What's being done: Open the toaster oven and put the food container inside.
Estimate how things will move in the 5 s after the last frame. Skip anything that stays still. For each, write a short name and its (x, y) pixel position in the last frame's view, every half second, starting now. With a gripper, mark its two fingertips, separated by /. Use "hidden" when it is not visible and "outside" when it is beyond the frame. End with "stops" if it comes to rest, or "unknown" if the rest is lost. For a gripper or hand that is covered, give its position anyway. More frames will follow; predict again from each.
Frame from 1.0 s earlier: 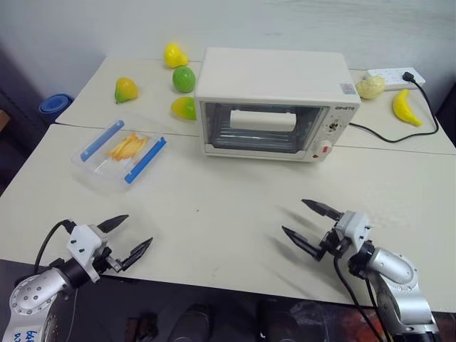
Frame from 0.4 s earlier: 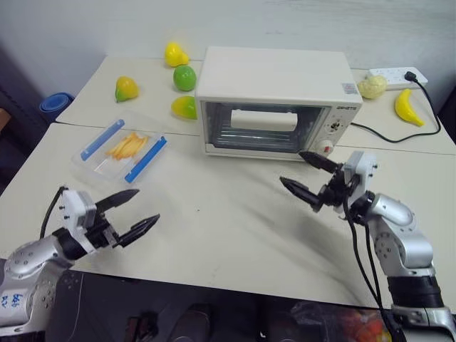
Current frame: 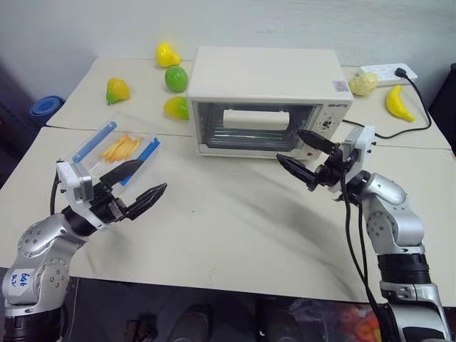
glass toaster oven door with white handle: (254, 129) (249, 129) (247, 128) (249, 142) (247, 165) (246, 177) (245, 182) (243, 182) (241, 182) (243, 182) (246, 182)
clear food container with blue clips and fries: (113, 156) (108, 157) (106, 157) (110, 157) (110, 157) (110, 157) (109, 157) (106, 157) (103, 157) (105, 159) (105, 161)
left gripper: (143, 161)/(167, 184) (152, 165)/(172, 189) (162, 158)/(183, 183) (161, 145)/(183, 167) (172, 150)/(186, 163) (193, 172)/(198, 177) (179, 183)/(180, 186) (137, 175)/(139, 178) (96, 166)/(98, 170) (86, 166)/(87, 172) (71, 166)/(71, 174)
right gripper: (296, 132)/(276, 155) (283, 126)/(264, 151) (284, 127)/(266, 148) (274, 150)/(255, 175) (289, 172)/(270, 200) (311, 184)/(290, 212) (308, 177)/(288, 207) (296, 174)/(277, 206) (283, 171)/(266, 204) (285, 174)/(268, 207) (287, 172)/(269, 205)

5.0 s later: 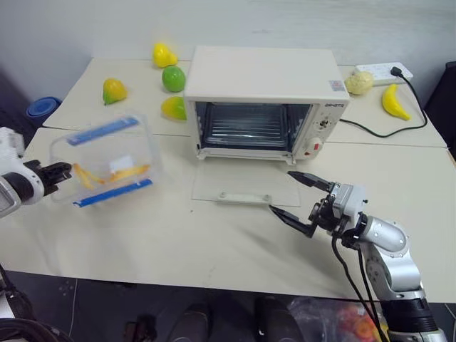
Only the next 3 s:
clear food container with blue clips and fries: (105, 161) (195, 167) (235, 166) (239, 167) (243, 167) (247, 132) (240, 130)
left gripper: (71, 166)/(71, 174) (157, 159)/(158, 164) (194, 159)/(195, 162) (195, 177)/(196, 180) (197, 196)/(197, 198) (219, 152)/(219, 155) (197, 164)/(202, 171)
right gripper: (287, 172)/(269, 205) (305, 176)/(281, 206) (304, 184)/(282, 208) (281, 198)/(271, 210) (259, 211)/(259, 213) (255, 157)/(255, 160) (271, 166)/(271, 168)

